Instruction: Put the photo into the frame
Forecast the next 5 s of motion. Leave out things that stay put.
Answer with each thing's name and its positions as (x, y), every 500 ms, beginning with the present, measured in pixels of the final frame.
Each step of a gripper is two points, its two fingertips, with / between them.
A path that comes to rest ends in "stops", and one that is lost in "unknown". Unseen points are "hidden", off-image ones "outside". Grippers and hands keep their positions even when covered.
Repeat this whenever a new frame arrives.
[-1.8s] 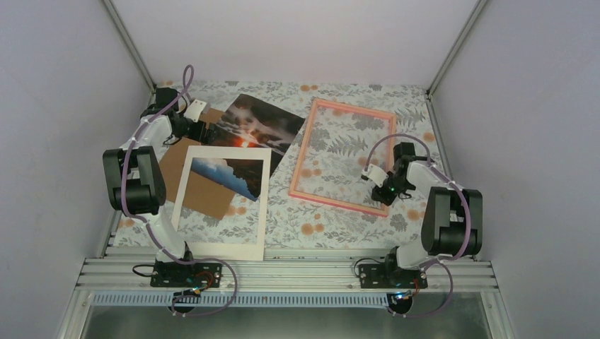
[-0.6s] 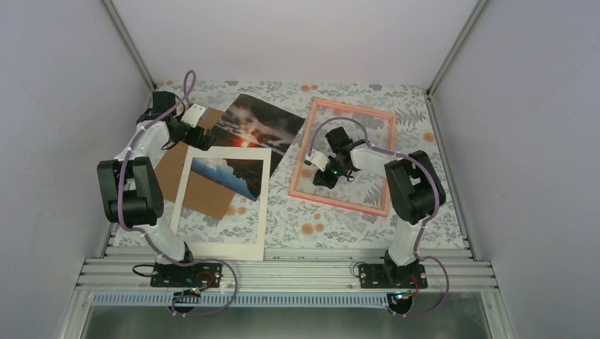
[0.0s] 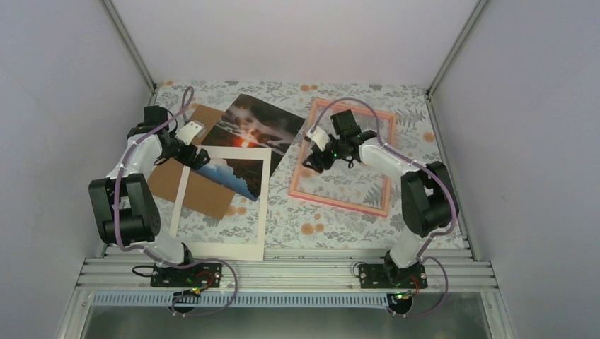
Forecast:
white mat border: (222, 201) (222, 201) (222, 201) (220, 200) (219, 199) (221, 199) (222, 199) (221, 197) (220, 197) (218, 191) (212, 182)
robot's left gripper: (188, 147)/(209, 160) (176, 154)/(200, 165) (161, 175)/(184, 178) (170, 187)/(187, 190) (175, 185)/(189, 188) (178, 182)/(193, 185) (174, 161)/(190, 163) (191, 157)/(205, 159) (199, 155)/(213, 157) (209, 149)/(226, 157) (211, 125)/(223, 130)
robot's right gripper: (303, 165)/(313, 150) (280, 142)/(293, 138) (258, 188)/(273, 188) (249, 193)/(266, 195) (252, 184)/(263, 188) (256, 163)/(272, 166) (259, 154)/(276, 157) (255, 149)/(271, 154) stops

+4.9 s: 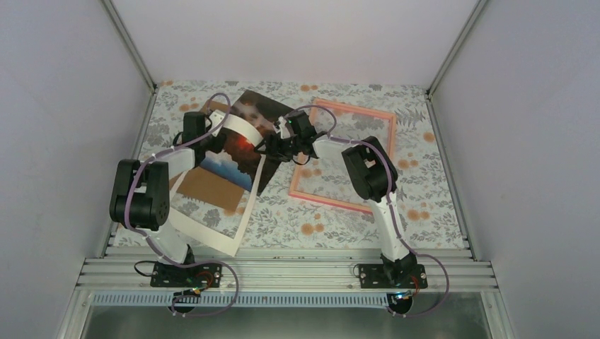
white mat border: (214, 184) (200, 169) (192, 160) (192, 160) (192, 160) (193, 161) (198, 160) (207, 158) (212, 156) (208, 158) (256, 120)
robot's left gripper: (211, 128)/(225, 135) (212, 120)/(216, 122) (207, 147)/(218, 155) (193, 185)/(204, 195) (190, 200)/(200, 209) (195, 202)/(199, 206) (203, 199)/(206, 202) (208, 194)/(212, 197) (213, 190)/(217, 193) (182, 144)/(206, 156) (174, 116)/(200, 126)
robot's right gripper: (255, 151)/(267, 157) (261, 154)/(275, 159) (267, 147)/(280, 147) (262, 167)/(275, 165) (254, 179)/(266, 178) (246, 186)/(257, 189) (240, 180)/(252, 185) (236, 173)/(247, 182) (233, 164)/(237, 169) (231, 157)/(232, 157) (278, 136)/(278, 136)

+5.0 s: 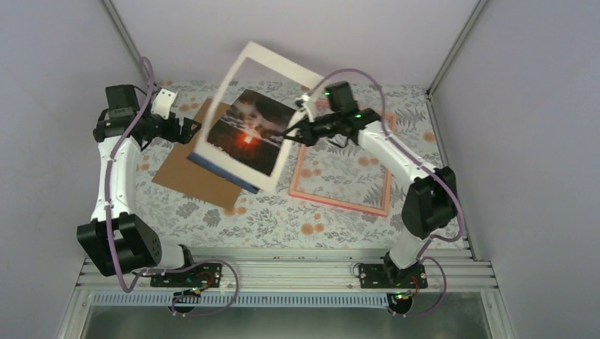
white mat border: (260, 117) (320, 150) (330, 151) (335, 143) (334, 141) (333, 141) (336, 149) (339, 155) (341, 155) stops
robot's left gripper: (175, 115)/(200, 125) (215, 112)/(235, 125) (219, 117)/(238, 129) (219, 125)/(239, 136) (219, 128)/(238, 139) (219, 132)/(238, 143) (222, 133)/(240, 144) (225, 134)/(243, 145) stops
robot's right gripper: (284, 135)/(284, 135) (348, 148)/(349, 148) (360, 164)/(362, 163) (363, 151)/(367, 152) (358, 147)/(364, 154) (361, 147)/(362, 149) (362, 147)/(362, 147) (375, 151)/(375, 151) (381, 153)/(382, 153) (381, 152)/(381, 152) (376, 155)/(384, 159)

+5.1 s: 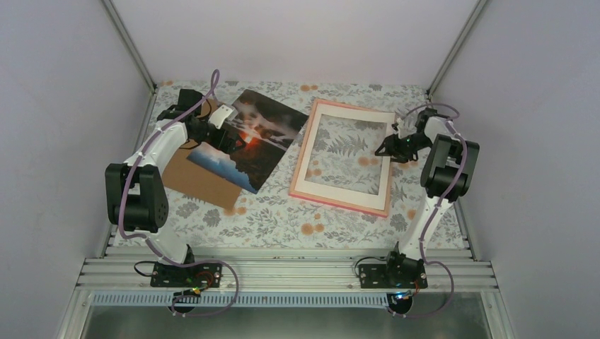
robot's left gripper: (227, 134)/(245, 145) (227, 133)/(245, 144) (221, 131)/(241, 144) (185, 140)/(208, 144) (183, 159)/(204, 158) (182, 157)/(204, 158) (181, 153)/(203, 156) (178, 147)/(201, 151) (185, 135)/(201, 160) (222, 149)/(226, 176) (228, 152)/(228, 153)
robot's right gripper: (376, 154)/(386, 159) (378, 151)/(396, 158) (371, 140)/(386, 144) (305, 149)/(315, 145) (274, 186)/(283, 170) (265, 202)/(265, 180) (257, 186)/(255, 174) (248, 176)/(248, 175) (246, 156)/(246, 156) (247, 161)/(247, 160) (257, 163)/(258, 149)

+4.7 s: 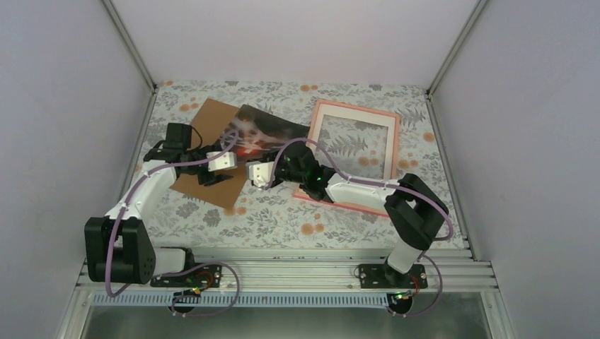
sunset photo with white back: (255, 139) (250, 141) (246, 143) (247, 133) (279, 193) (277, 196) (275, 193) (275, 193) (275, 193) (273, 194) (281, 190)
robot's left gripper: (228, 158)/(231, 176) (226, 147)/(226, 148) (224, 142)/(224, 143) (221, 118)/(222, 119) (200, 68)/(226, 94) (224, 152)/(239, 170) (216, 161)/(231, 172) (216, 161)/(231, 172) stops
robot's right gripper: (249, 162)/(249, 162) (263, 167)/(267, 136) (274, 146)/(275, 138) (270, 141)/(270, 141) (314, 141)/(314, 141) (327, 155)/(329, 157) (325, 171)/(333, 171) (318, 171)/(325, 170) (316, 173)/(322, 173) (316, 173)/(317, 173) (330, 164)/(330, 164)

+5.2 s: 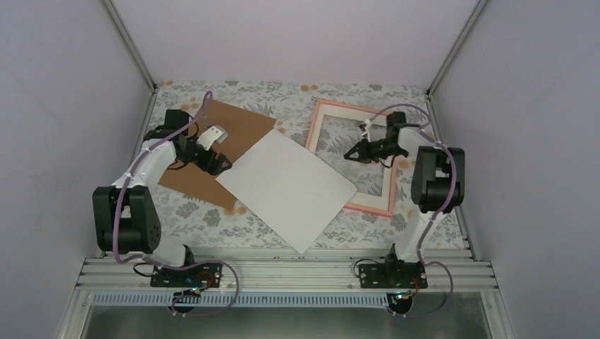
sunset photo with white back: (288, 188) (288, 188) (288, 188) (288, 188) (294, 186) (299, 181) (311, 173) (328, 162) (340, 157) (344, 156) (335, 159)
robot's left gripper: (215, 154)/(231, 166) (220, 154)/(235, 166) (224, 179)/(232, 190) (231, 200)/(234, 209) (239, 189)/(241, 198) (242, 184)/(245, 193) (239, 164)/(249, 186) (236, 154)/(250, 177) (236, 149)/(250, 171) (236, 146)/(250, 168) (258, 140)/(269, 158)
robot's right gripper: (345, 157)/(345, 157) (337, 160)/(343, 163) (324, 163)/(331, 163) (322, 164)/(329, 164) (317, 166)/(322, 166) (316, 168)/(317, 168) (334, 153)/(334, 153) (354, 149)/(354, 149) (372, 146)/(372, 146) (380, 145)/(380, 145) (372, 151)/(374, 153)

